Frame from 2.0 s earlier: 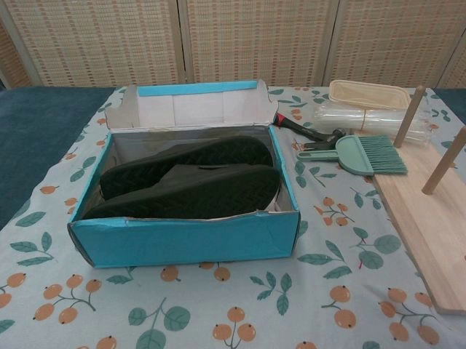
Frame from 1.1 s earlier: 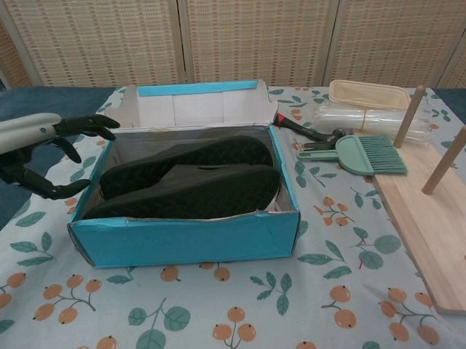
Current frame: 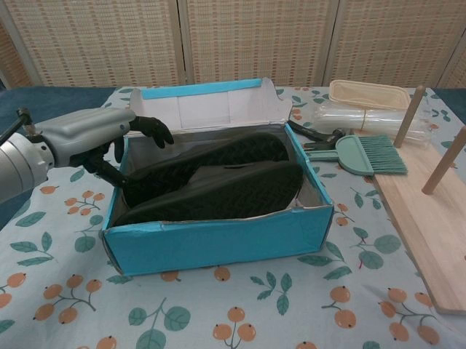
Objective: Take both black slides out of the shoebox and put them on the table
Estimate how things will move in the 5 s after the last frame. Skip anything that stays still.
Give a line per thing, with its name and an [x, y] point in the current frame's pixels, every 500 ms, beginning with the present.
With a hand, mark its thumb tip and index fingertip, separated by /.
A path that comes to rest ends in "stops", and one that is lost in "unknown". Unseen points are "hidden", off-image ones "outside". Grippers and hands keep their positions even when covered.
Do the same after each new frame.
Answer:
black slide sandal: [205, 167] [208, 167] [208, 169] [209, 165] [198, 168] [196, 163] [177, 116] [80, 76] [0, 116] [0, 162] [0, 176]
black slide sandal: [213, 198] [216, 199] [216, 198] [216, 198] [210, 198] [213, 196] [212, 184] [206, 185] stops
five-fingered robot hand: [149, 177]/[173, 143] [159, 167]/[184, 135] [162, 190]/[187, 159] [156, 180]/[181, 143] [143, 202]/[167, 160] [158, 185]/[166, 155] [142, 134]/[142, 105] [57, 93]/[58, 59] outside outside outside

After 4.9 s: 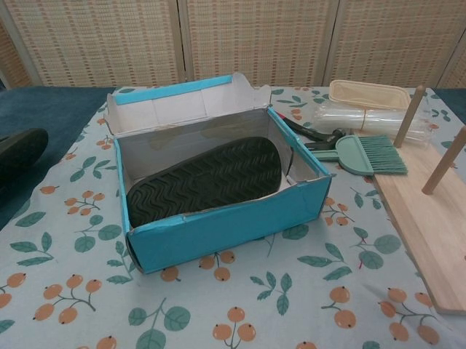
turquoise shoebox: [213, 173] [213, 173] [213, 173] [213, 173] [212, 174] [212, 176] [215, 183] [211, 184] [201, 187] [210, 201] [215, 207]
black slide sandal: [0, 171] [0, 198] stops
black slide sandal: [206, 185] [206, 185] [206, 185] [206, 185] [206, 186] [207, 191] [210, 196] [206, 197] [195, 201] [204, 220] [209, 224]
five-fingered robot hand: outside outside [31, 148]/[43, 89] [134, 175]/[151, 117] [169, 198]/[192, 145] [168, 207]/[191, 171] [172, 196]/[191, 182] [168, 191]/[184, 155] [178, 212]/[186, 172] [190, 218]/[197, 190] [203, 210]/[210, 189]

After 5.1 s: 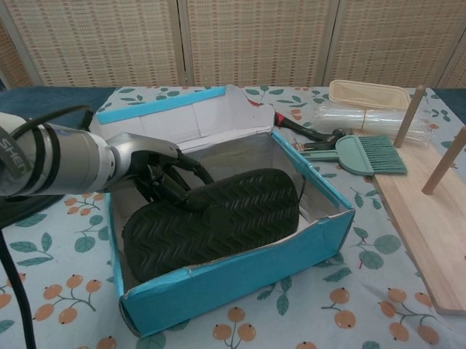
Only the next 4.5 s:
black slide sandal: [0, 198] [0, 198] [0, 198] [0, 198] [0, 198] [1, 198] [10, 203] [21, 208] stops
black slide sandal: [210, 222] [188, 168] [127, 99] [40, 67] [4, 88] [0, 130] [5, 136] [12, 135] [14, 135] [22, 141]
five-fingered robot hand: [206, 206]/[213, 185] [197, 142]/[206, 128] [137, 74]/[145, 61] [54, 51]/[60, 33] [9, 80]/[15, 60] [13, 135]/[25, 111] [31, 147]/[42, 122] [40, 141]/[51, 108] [48, 132]/[49, 84] outside

